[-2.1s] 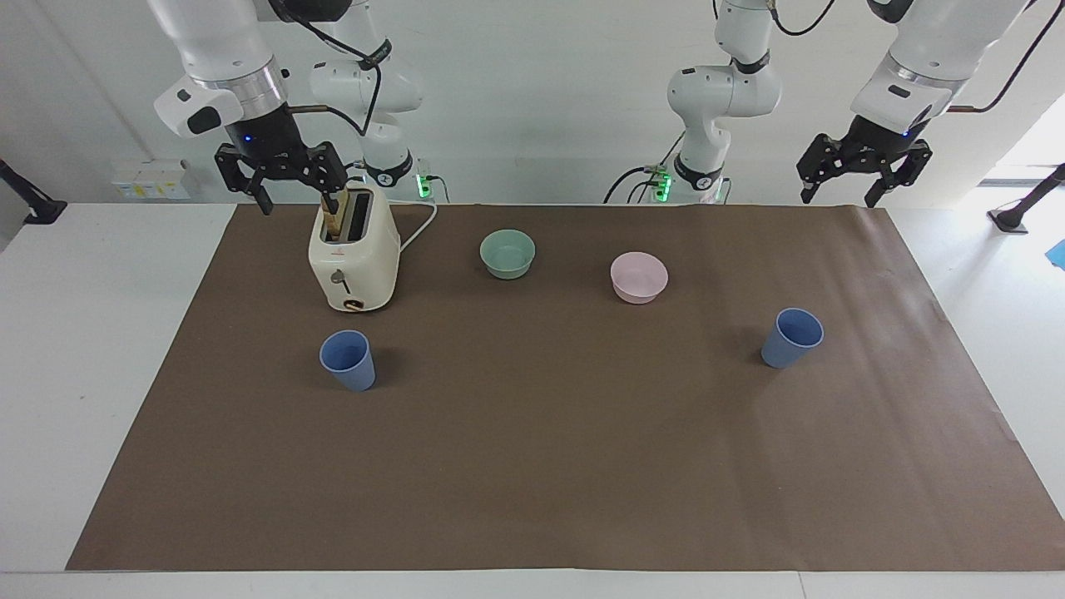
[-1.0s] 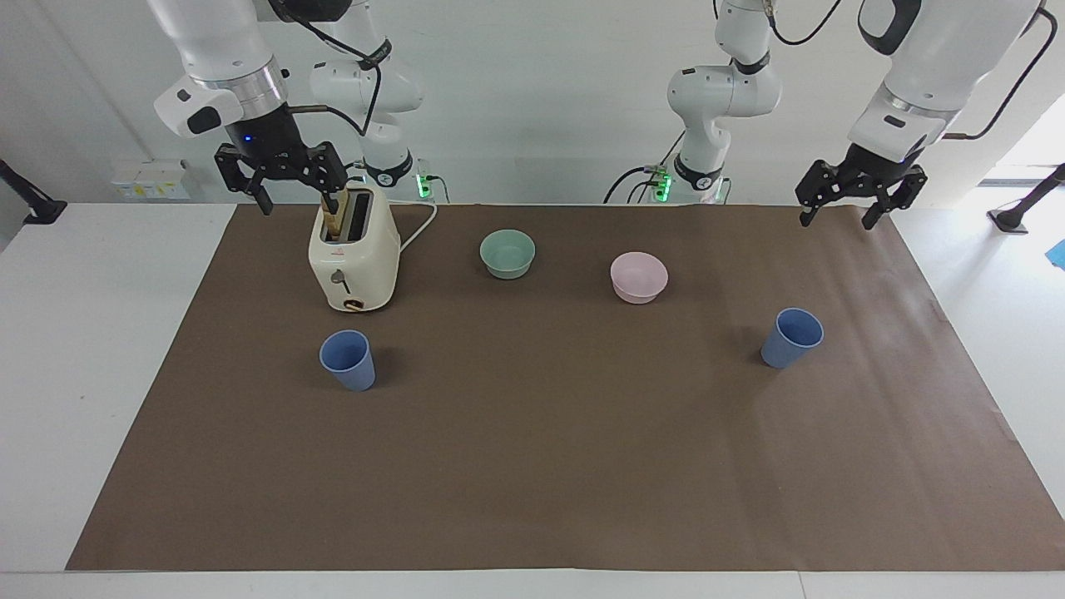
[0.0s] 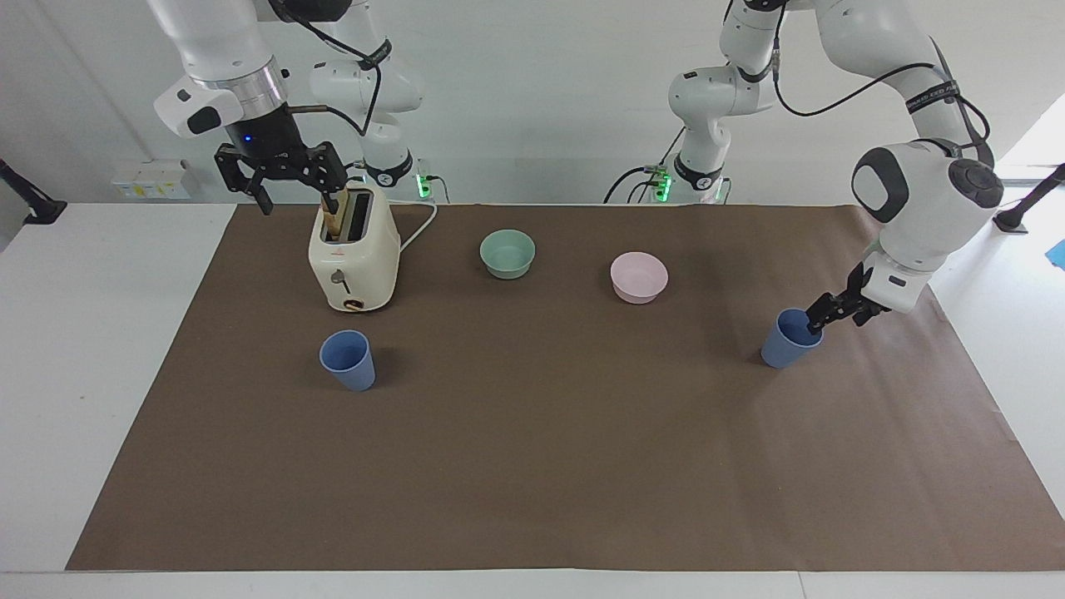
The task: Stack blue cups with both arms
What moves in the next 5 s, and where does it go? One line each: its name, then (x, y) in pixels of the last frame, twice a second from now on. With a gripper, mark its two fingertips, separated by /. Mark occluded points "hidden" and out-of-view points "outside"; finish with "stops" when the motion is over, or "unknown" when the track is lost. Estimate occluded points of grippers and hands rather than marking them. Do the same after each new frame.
blue cup: (792, 338) (792, 338) (794, 339) (781, 341) (706, 334) (574, 328) (555, 342) (543, 341) stops
robot's left gripper: (814, 333)/(856, 325) (798, 334)/(838, 325) (800, 335)/(821, 331) (825, 341)/(827, 341) (720, 323)/(722, 323) (585, 323)/(587, 323) (571, 338)/(573, 338) (558, 341)/(573, 339) (596, 334)/(642, 325) (714, 305)/(766, 300) (777, 281)/(830, 282)
robot's right gripper: (271, 210)/(332, 210) (271, 210)/(332, 210) (271, 210)/(332, 210) (271, 210)/(332, 210) (271, 210)/(332, 210) (271, 210)/(332, 210) (271, 210)/(332, 210) (264, 210)/(324, 211) (256, 210)/(316, 211) (253, 222)/(312, 224) (268, 286)/(320, 290)

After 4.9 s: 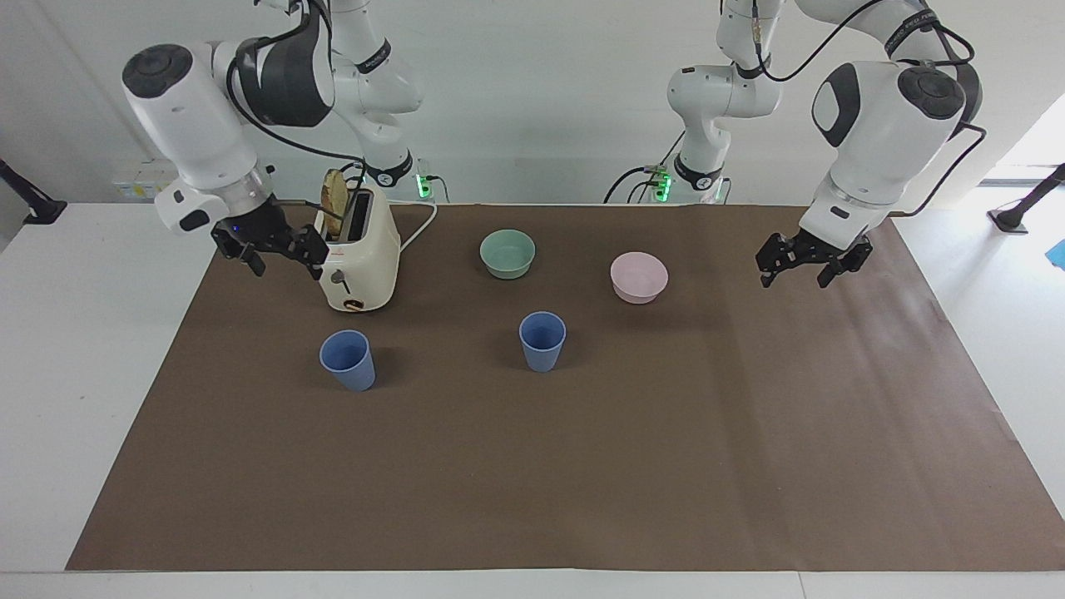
blue cup: (348, 359) (348, 359) (348, 359) (348, 359) (348, 359) (371, 333) (454, 308) (518, 293) (544, 296) (545, 310) (543, 316)
robot's left gripper: (767, 285)/(820, 285) (801, 270)/(857, 276) (812, 224)/(873, 230) (813, 207)/(874, 212) (809, 190)/(869, 194) (810, 180)/(871, 183) (810, 180)/(870, 184) (812, 179)/(872, 183) stops
robot's right gripper: (263, 270)/(316, 274) (279, 323)/(329, 327) (293, 350)/(340, 354) (313, 357)/(342, 358) (329, 359)/(331, 359) (332, 332)/(335, 332) (441, 300)/(444, 301) (493, 285)/(496, 285) (517, 288)/(520, 288) (519, 306)/(521, 306) (517, 309)/(519, 310)

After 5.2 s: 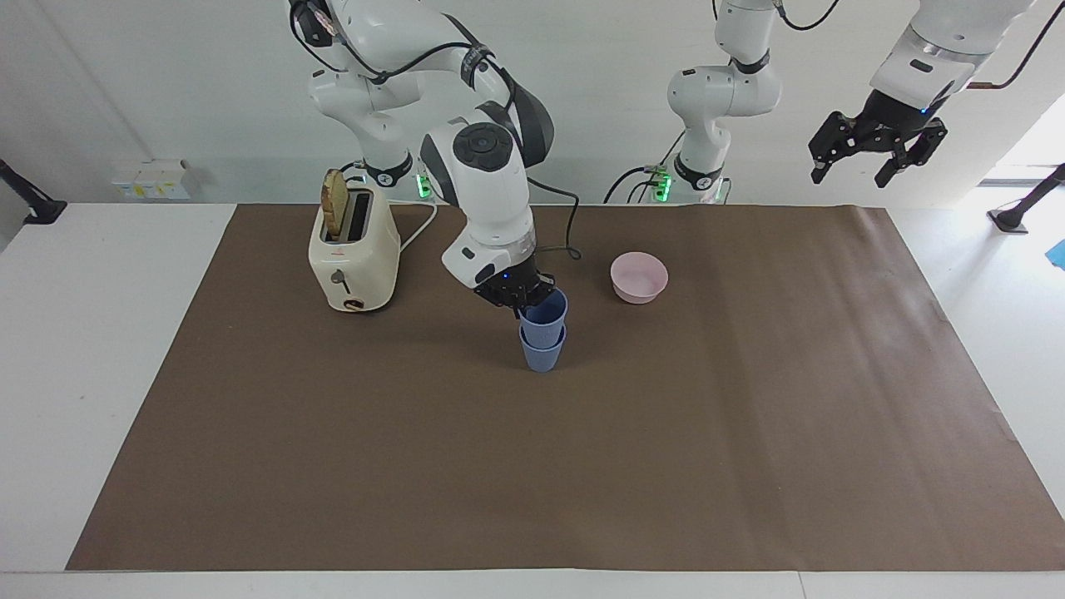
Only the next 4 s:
robot's right gripper: (518, 315)/(521, 315) (519, 327)/(523, 327) (503, 325)/(542, 325) (467, 318)/(519, 320) (414, 303)/(469, 308) (355, 281)/(413, 284) (267, 248)/(330, 245) (246, 232)/(309, 231) (243, 227)/(305, 227)

